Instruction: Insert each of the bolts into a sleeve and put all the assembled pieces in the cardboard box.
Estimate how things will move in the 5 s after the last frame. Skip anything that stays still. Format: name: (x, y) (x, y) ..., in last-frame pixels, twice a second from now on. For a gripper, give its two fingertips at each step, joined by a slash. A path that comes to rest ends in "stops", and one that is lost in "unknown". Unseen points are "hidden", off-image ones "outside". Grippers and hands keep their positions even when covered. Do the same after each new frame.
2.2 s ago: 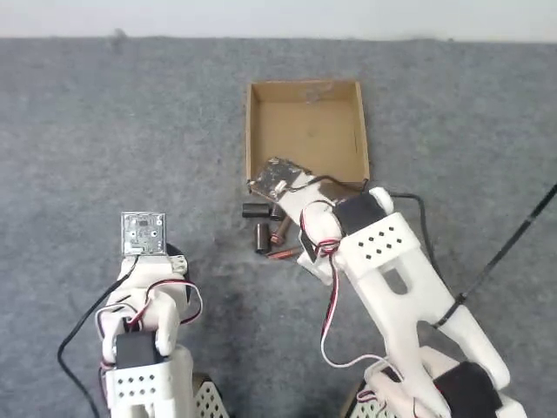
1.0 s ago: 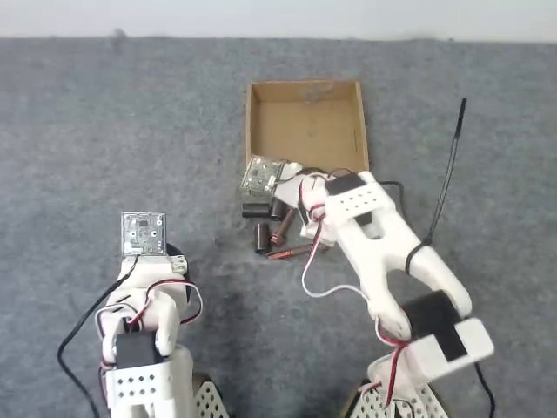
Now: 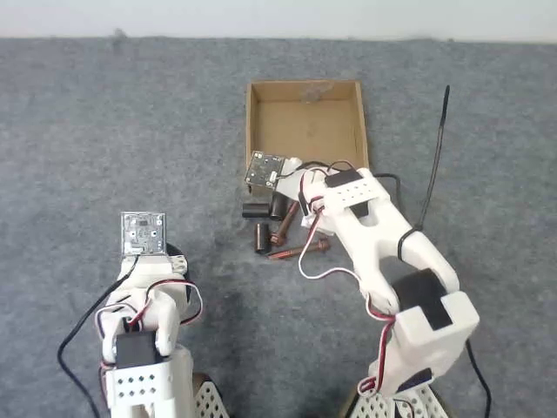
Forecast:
black sleeve: hidden hidden hidden hidden (420, 251) (421, 270) (424, 277) hidden hidden hidden hidden
left gripper: (160, 246)/(167, 245) (160, 246)/(167, 245) (160, 246)/(167, 245) (160, 246)/(167, 245) (160, 246)/(167, 245) (160, 246)/(167, 245) (166, 243)/(173, 242) (180, 233)/(187, 233) (213, 228)/(221, 231) (266, 239)/(274, 249) (287, 245)/(295, 262)
right gripper: (319, 212)/(326, 193) (319, 210)/(326, 194) (332, 212)/(342, 199) (381, 222)/(397, 220) (413, 250)/(429, 252) (414, 270)/(431, 272) (426, 284)/(442, 287) (439, 293)/(454, 298) stops

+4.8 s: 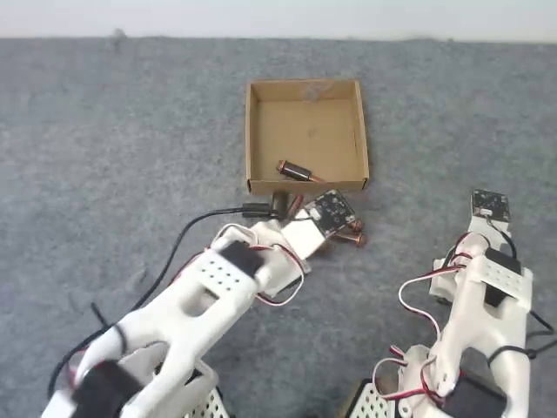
copper bolt: (299, 250) hidden hidden hidden hidden hidden hidden hidden (195, 195) (160, 229) (154, 242)
left gripper: (283, 248)/(292, 264) (293, 240)/(301, 259) (305, 233)/(311, 256) (306, 240)/(310, 264) (314, 239)/(318, 260) (313, 240)/(316, 254) (307, 237)/(311, 246) (287, 222)/(294, 229) (216, 194)/(227, 195) (154, 222)/(165, 218) (147, 234)/(159, 230)
right gripper: (439, 295)/(454, 300) (438, 296)/(454, 300) (438, 296)/(453, 300) (436, 296)/(452, 300) (434, 292)/(450, 294) (434, 290)/(450, 293) (434, 290)/(450, 293) (433, 287)/(448, 289) (431, 283)/(446, 284) (437, 246)/(453, 245) (402, 203)/(418, 199)

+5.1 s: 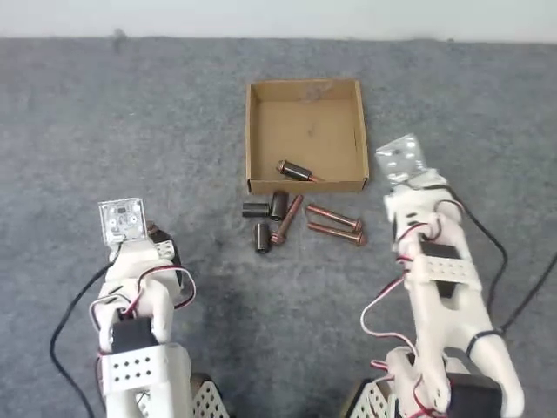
black sleeve: hidden hidden hidden (297, 158) (297, 159) (312, 195) (316, 201) stops
copper bolt: (155, 243) (156, 241) (158, 240) (159, 239) (159, 239) (159, 239) (161, 238) (192, 202) (224, 167) (224, 145) (275, 140)
left gripper: (148, 235)/(159, 231) (149, 234)/(161, 230) (151, 233)/(162, 229) (152, 232)/(164, 228) (152, 232)/(164, 228) (152, 232)/(164, 228) (154, 231)/(165, 228) (185, 199)/(199, 199) (217, 166)/(232, 169) (217, 144)/(232, 146) (268, 138)/(283, 143)
right gripper: (393, 195)/(409, 190) (356, 184)/(372, 178) (318, 172)/(335, 166) (288, 163)/(305, 157) (288, 163)/(305, 157) (305, 199)/(321, 194) (308, 206)/(325, 200) stops

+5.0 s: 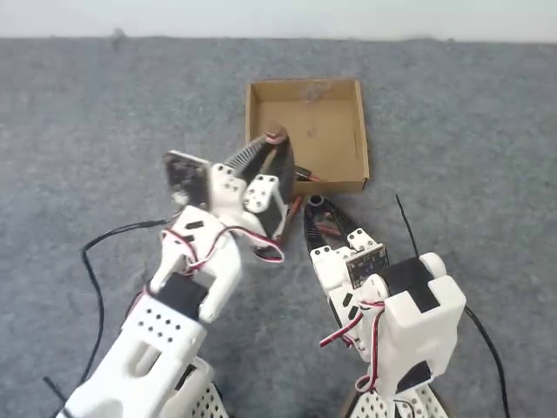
copper bolt: (275, 140) (300, 147) (304, 151) (304, 158) (304, 165) (307, 169) (309, 173) (307, 183) (304, 193) (311, 199) (317, 199)
left gripper: (268, 138)/(283, 143) (294, 145)/(308, 151) (298, 148)/(312, 154) (298, 156)/(312, 162) (298, 162)/(312, 168) (300, 167)/(314, 173) (302, 172)/(316, 178) (300, 182)/(313, 189) (296, 194)/(310, 200) (299, 202)/(315, 209) (303, 205)/(319, 212)

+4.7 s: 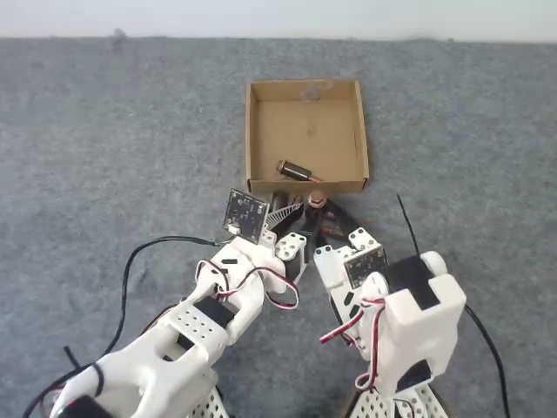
black sleeve: (317, 204) (318, 204) (318, 204) (318, 204) (325, 201) (337, 196) (352, 178) (354, 146) hidden hidden hidden
copper bolt: (317, 199) (318, 199) (318, 199) (318, 199) (325, 197) (337, 193) (353, 178) (356, 151) hidden (344, 138) (342, 141)
left gripper: (302, 205)/(319, 212) (303, 205)/(319, 212) (302, 203)/(319, 212) (296, 204)/(314, 214) (264, 212)/(280, 219) (217, 224)/(228, 226) (183, 233)/(191, 231) (178, 233)/(184, 231) stops
right gripper: (309, 206)/(326, 200) (310, 206)/(327, 200) (310, 206)/(327, 200) (310, 206)/(327, 200) (317, 203)/(334, 198) (328, 199)/(346, 194) (343, 180)/(362, 176) (345, 146)/(364, 142) (337, 130)/(355, 125) (335, 131)/(352, 124) (333, 138)/(352, 130)

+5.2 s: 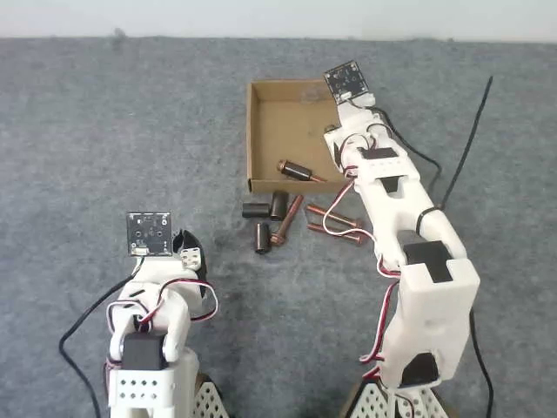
copper bolt: (340, 144) (310, 164) (309, 164) (308, 164) (308, 164) hidden hidden hidden hidden hidden hidden
left gripper: (178, 233)/(184, 231) (178, 233)/(184, 231) (178, 233)/(184, 231) (138, 246)/(145, 243) stops
right gripper: (332, 141)/(352, 132) (340, 153)/(362, 145) (332, 181)/(353, 174) (313, 214)/(335, 207) (294, 220)/(317, 213) (276, 211)/(299, 204) (267, 208)/(291, 202) (267, 208)/(289, 202) (267, 208)/(287, 202) (263, 209)/(281, 203) (258, 211)/(276, 204)

